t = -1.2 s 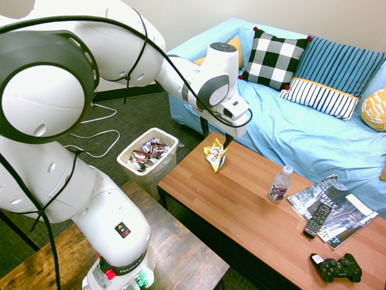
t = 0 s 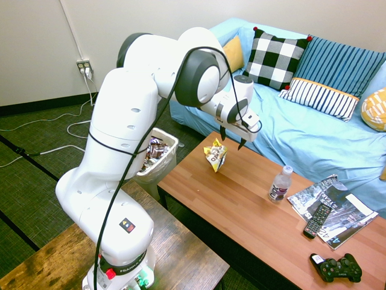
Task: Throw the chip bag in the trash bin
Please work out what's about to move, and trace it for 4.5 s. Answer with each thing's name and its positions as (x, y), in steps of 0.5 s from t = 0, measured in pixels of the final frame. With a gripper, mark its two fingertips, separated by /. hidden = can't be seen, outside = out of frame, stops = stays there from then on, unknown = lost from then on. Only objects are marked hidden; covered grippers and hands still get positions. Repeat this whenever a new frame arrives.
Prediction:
yellow chip bag: (215, 155) (215, 155) (216, 155) (217, 154) (219, 154) (222, 149) (202, 135) (170, 135) (159, 143) (159, 150)
gripper: (238, 148)/(225, 140) (235, 154)/(222, 145) (235, 155)/(224, 147) (235, 153)/(227, 147) (233, 152)/(229, 150) (234, 145)/(234, 145) (215, 123)/(215, 123) (177, 124)/(177, 124) (160, 129)/(160, 129) (160, 127)/(160, 127)

